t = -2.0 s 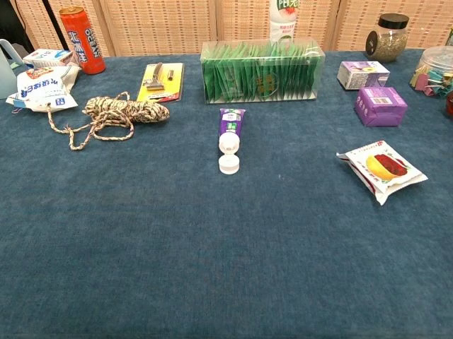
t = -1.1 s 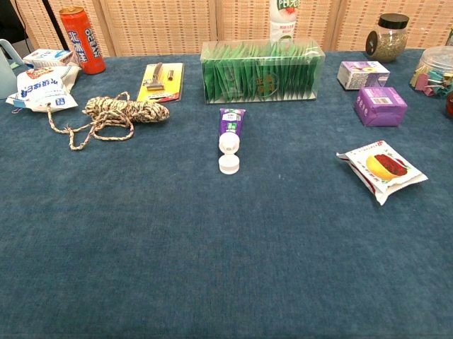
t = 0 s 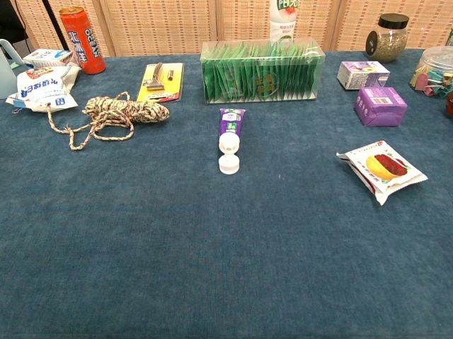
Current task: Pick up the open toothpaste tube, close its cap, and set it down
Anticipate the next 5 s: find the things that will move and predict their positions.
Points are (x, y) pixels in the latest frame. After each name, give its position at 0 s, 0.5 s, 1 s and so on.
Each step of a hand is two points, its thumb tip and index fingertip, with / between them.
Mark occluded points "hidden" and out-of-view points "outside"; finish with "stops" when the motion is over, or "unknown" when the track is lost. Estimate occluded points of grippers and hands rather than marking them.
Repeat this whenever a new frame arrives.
purple toothpaste tube with white flip cap: (230, 137) (230, 137) (230, 137) (230, 137) (230, 137) (230, 137) (229, 138) (224, 141) (231, 140) (236, 136) (199, 137)
left robot hand: outside (57, 108)/(100, 71) (122, 117)/(165, 87) (169, 127)/(209, 101) (200, 135)/(238, 111) (210, 140)/(246, 117) (213, 137)/(241, 121) (213, 131)/(234, 124) (219, 141)/(247, 121) (227, 136)/(241, 126) (191, 136)/(208, 126)

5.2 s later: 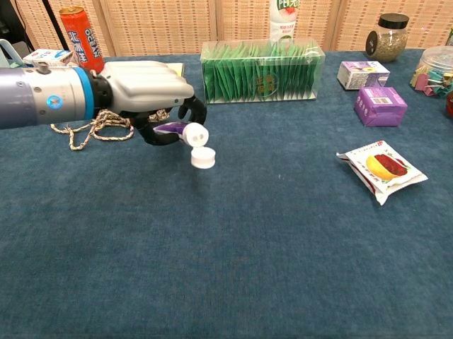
purple toothpaste tube with white flip cap: (187, 138) (117, 176) (125, 178) (144, 168) (144, 168) (145, 168) (155, 163) stops
left robot hand: (178, 136)/(197, 126) (107, 173)/(130, 168) (118, 173)/(154, 157) (139, 163)/(189, 132) (130, 168)/(175, 137) (135, 180)/(177, 153) (168, 160)/(196, 137) (159, 165)/(185, 147) (160, 168)/(185, 148) (163, 169)/(182, 151) (161, 173)/(176, 156)

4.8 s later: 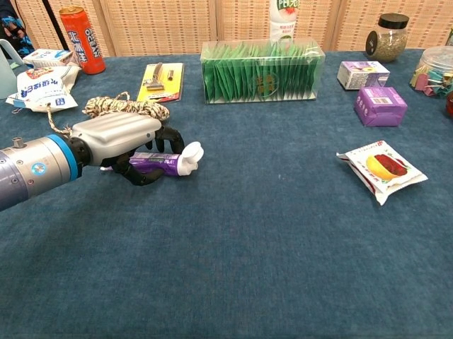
purple toothpaste tube with white flip cap: (156, 162) (151, 163) (142, 155) (127, 137) (110, 102) (109, 71) (137, 61) (159, 60) (175, 66) (180, 70) (180, 72)
left robot hand: (163, 171)/(178, 154) (159, 171)/(173, 155) (152, 162)/(165, 148) (139, 143)/(152, 129) (123, 108)/(139, 93) (122, 77)/(141, 62) (150, 68)/(169, 54) (174, 67)/(193, 54) (189, 74)/(208, 61) (195, 78)/(214, 65) (195, 80)/(214, 67)
right robot hand: outside outside outside outside outside (394, 121)/(364, 45) (333, 122)/(303, 32) (305, 114)/(279, 19) (283, 116)/(259, 22) (274, 122)/(250, 38) (272, 128)/(248, 52)

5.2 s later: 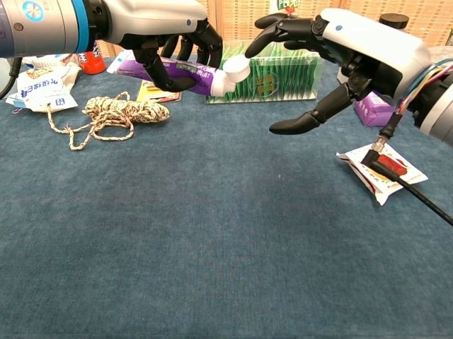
purple toothpaste tube with white flip cap: (180, 73) (181, 72) (179, 71) (175, 70) (166, 73) (154, 70) (144, 68) (153, 63) (174, 56) (195, 53) (211, 55)
left robot hand: (195, 81)/(214, 69) (195, 79)/(213, 66) (193, 78)/(211, 64) (191, 76)/(209, 61) (181, 79)/(199, 64) (168, 76)/(186, 60) (158, 73)/(173, 57) (167, 68)/(184, 53) (189, 62)/(207, 45) (212, 58)/(230, 41) (228, 61)/(246, 44)
right robot hand: (271, 129)/(247, 56) (269, 137)/(245, 66) (264, 140)/(241, 71) (264, 143)/(241, 75) (288, 132)/(265, 50) (310, 108)/(299, 23) (347, 38)/(323, 16) (418, 0)/(335, 3) (439, 0)/(345, 0) (433, 0)/(346, 0) (419, 0)/(341, 0)

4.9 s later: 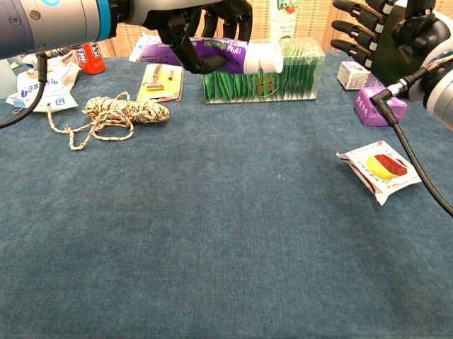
purple toothpaste tube with white flip cap: (208, 54) (221, 59) (233, 60) (239, 61) (241, 61) (245, 62) (247, 66) (249, 70) stops
left robot hand: (225, 60)/(243, 42) (239, 66)/(257, 48) (253, 66)/(268, 48) (258, 67)/(273, 49) (260, 66)/(274, 48) (263, 67)/(277, 49) (265, 71)/(280, 53) (268, 76)/(282, 58) (270, 77)/(283, 59) (272, 76)/(284, 59) (273, 74)/(285, 56)
right robot hand: (421, 0)/(341, 0) (412, 0)/(342, 0) (407, 0)/(343, 0) (391, 0)/(335, 0) (372, 0)/(320, 0) (355, 0)/(306, 0) (344, 0)/(298, 0) (340, 0)/(293, 0) (340, 0)/(292, 0) (343, 0)/(294, 0) (346, 0)/(295, 0)

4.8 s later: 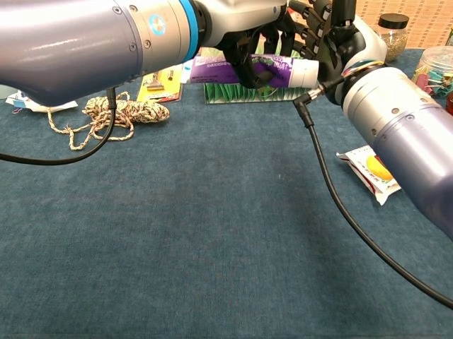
purple toothpaste tube with white flip cap: (252, 71) (252, 69) (249, 70) (243, 71) (223, 81) (198, 107) (200, 140) (210, 161) stops
left robot hand: (273, 74)/(285, 57) (273, 73)/(285, 54) (269, 73)/(282, 55) (263, 74)/(277, 56) (244, 84)/(257, 67) (219, 112)/(232, 97) (214, 134)/(232, 118) (196, 123)/(225, 97) (107, 77)/(137, 56) outside outside
right robot hand: (345, 0)/(294, 0) (348, 0)/(295, 0) (347, 0)/(294, 0) (349, 0)/(295, 0) (365, 0)/(312, 0) (396, 0)/(340, 0) (423, 0)/(361, 0) (445, 0)/(386, 0) (410, 36)/(408, 7) (405, 79)/(424, 10) outside

